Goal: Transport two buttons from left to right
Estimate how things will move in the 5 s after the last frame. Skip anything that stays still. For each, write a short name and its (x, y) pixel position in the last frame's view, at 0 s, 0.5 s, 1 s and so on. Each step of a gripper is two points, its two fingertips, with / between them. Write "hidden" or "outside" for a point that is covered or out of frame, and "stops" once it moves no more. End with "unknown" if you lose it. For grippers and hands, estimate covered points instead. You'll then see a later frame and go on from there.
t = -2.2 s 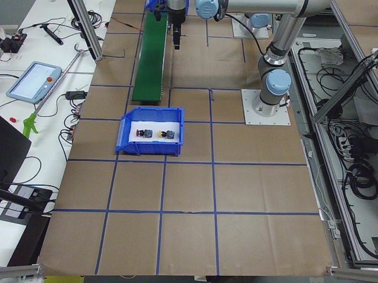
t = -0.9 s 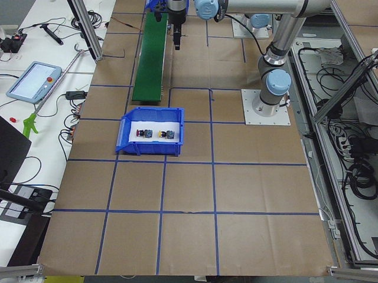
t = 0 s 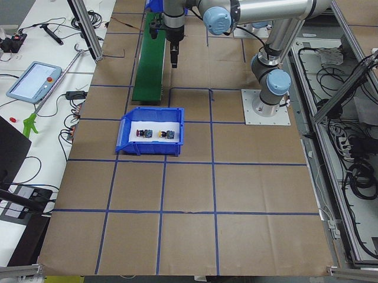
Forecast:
yellow push button: (167, 134) (167, 134) (167, 134) (167, 134) (167, 134) (167, 134) (167, 134) (167, 134) (166, 134) (165, 134) (161, 122)
robot's left gripper: (175, 67)/(176, 54) (174, 91)/(174, 76) (168, 116)/(166, 100) (165, 121)/(164, 106) (161, 130)/(162, 114) (162, 135)/(164, 120) (166, 138)/(167, 124) (166, 142)/(168, 127) (165, 141)/(166, 129) (163, 137)/(164, 131) (160, 130)/(161, 124)

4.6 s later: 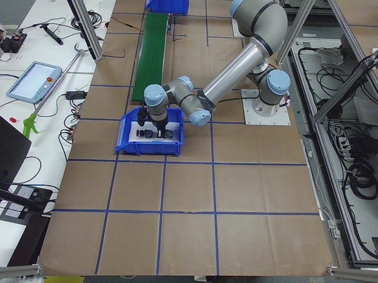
yellow push button: (165, 134) (160, 120) (154, 106) (150, 93) (149, 83) (149, 77) (148, 71) (148, 76) (148, 76) (149, 74) (149, 71)
robot's left gripper: (163, 137)/(164, 131) (160, 128)/(160, 122) (153, 116)/(154, 109) (147, 92)/(148, 86) (148, 70)/(148, 64) (146, 72)/(147, 67) (146, 79)/(147, 74) (146, 82)/(147, 77) (144, 81)/(144, 71) (146, 71)/(146, 59) (145, 68)/(146, 56)
robot's right gripper: outside outside outside outside outside outside (181, 5)/outside stops

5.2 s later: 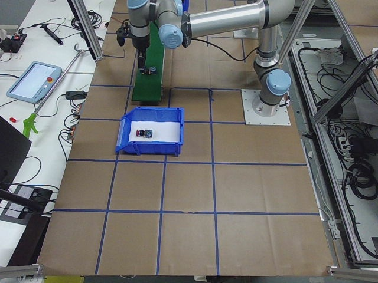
yellow push button: (149, 70) (150, 68) (150, 65) (150, 63) (150, 60) (150, 58) (151, 56) (151, 54) (151, 51) hidden hidden
red push button: (144, 133) (144, 133) (144, 133) (144, 133) (144, 133) (144, 133) (144, 133) (143, 132) (142, 130) (143, 113) (143, 92)
robot's left gripper: (143, 73)/(144, 60) (141, 102)/(143, 88) (144, 123)/(147, 107) (145, 131)/(148, 115) (146, 136)/(149, 121) (147, 139)/(149, 125) (147, 140)/(149, 127) (146, 138)/(147, 131) (146, 129)/(147, 122) (147, 114)/(148, 108) (145, 90)/(146, 84)
robot's right gripper: (183, 4)/outside (183, 3)/outside (183, 3)/outside (183, 3)/outside (183, 3)/outside (183, 3)/outside (183, 3)/outside (182, 4)/outside (176, 9)/(176, 2) (172, 15)/(172, 8) (167, 20)/(168, 13)

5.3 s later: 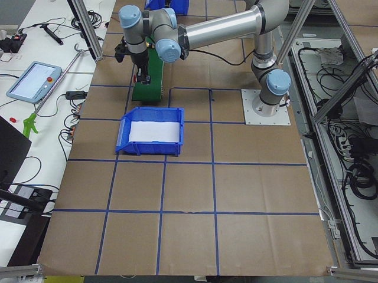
red push button: (142, 79) (146, 70) (144, 82) (144, 82) (144, 80) (144, 78) (144, 76) (144, 74) (145, 71) (145, 69) (146, 66)
robot's left gripper: (147, 75)/(148, 69) (150, 78)/(151, 72) (148, 86)/(149, 81) (146, 87)/(147, 82) (144, 86)/(146, 75) (143, 74)/(144, 62) (157, 55)/(158, 43) (171, 53)/(172, 41) stops
robot's right gripper: (166, 22)/(167, 15) (165, 24)/(166, 17) (161, 24)/(162, 17) (159, 28)/(161, 21) (158, 31)/(160, 24) (158, 33)/(160, 26) (159, 35)/(161, 28) (157, 32)/(160, 25) (158, 30)/(160, 25) (156, 23)/(157, 19) outside

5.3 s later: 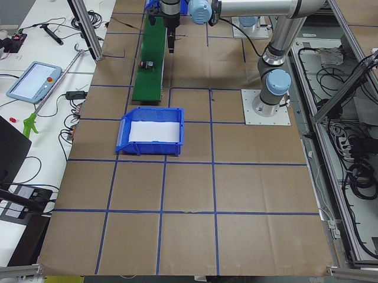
red push button: (146, 64) (147, 62) (147, 59) (147, 57) (148, 55) (148, 52) (148, 50) (148, 47) (149, 45) (149, 42) (149, 40)
robot's right gripper: outside outside outside outside (181, 2)/outside (180, 2)/outside outside outside outside outside (163, 7)/(164, 1)

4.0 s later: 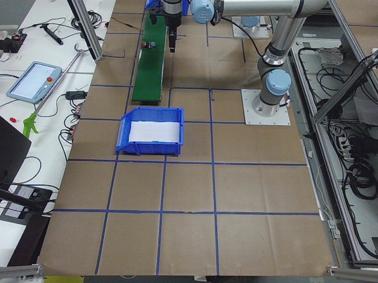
red push button: (149, 45) (149, 43) (149, 40) (150, 38) (150, 36) (150, 34) (151, 32) (151, 29) hidden hidden hidden
robot's right gripper: outside outside (163, 7)/(164, 0) (160, 16)/(160, 9) (155, 21)/(156, 14) (154, 27)/(155, 20) (156, 32)/(157, 25) (156, 34)/(157, 27) (155, 30)/(156, 23) (155, 29)/(156, 25) (156, 22)/(157, 18)

